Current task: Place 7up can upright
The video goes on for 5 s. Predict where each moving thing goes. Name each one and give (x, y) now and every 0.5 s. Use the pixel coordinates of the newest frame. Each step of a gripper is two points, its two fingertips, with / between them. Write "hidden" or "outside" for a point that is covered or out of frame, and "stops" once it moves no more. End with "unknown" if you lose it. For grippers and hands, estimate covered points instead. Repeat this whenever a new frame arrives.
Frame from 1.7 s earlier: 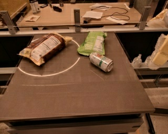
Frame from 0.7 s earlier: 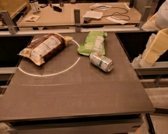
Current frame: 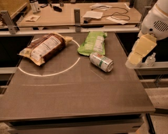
robot gripper with yellow fingers: (129, 67)/(139, 36) (120, 71)/(131, 41) (112, 73)/(125, 44) (105, 72)/(120, 46) (100, 69)/(119, 48) (95, 66)/(117, 50) (91, 65)/(115, 51) (88, 67)/(112, 52) (89, 70)/(108, 57) (97, 71)/(106, 60) (102, 68)/(107, 58)

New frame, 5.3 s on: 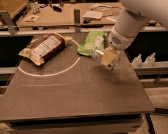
silver and green 7up can: (105, 58) (106, 52) (103, 51) (97, 50) (95, 45) (89, 44) (86, 46) (76, 63) (66, 80) (65, 85) (63, 91)
robot gripper with yellow fingers: (103, 65)/(108, 55) (104, 60)/(108, 49) (102, 59)/(105, 49) (96, 59)/(99, 49) (94, 56)/(97, 45) (90, 57)/(93, 45) (87, 60)/(90, 46) (77, 77)/(80, 62) (67, 94)/(69, 78) (65, 99)/(67, 82) (64, 104)/(66, 86)

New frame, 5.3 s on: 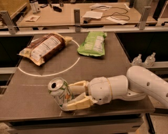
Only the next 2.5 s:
silver and green 7up can: (62, 94) (62, 95) (62, 97) (65, 98) (66, 97) (66, 97)
robot gripper with yellow fingers: (62, 107)/(64, 89) (63, 109)/(65, 89) (64, 111)/(65, 90) (67, 116)/(66, 87) (77, 125)/(71, 75) (82, 120)/(72, 73)

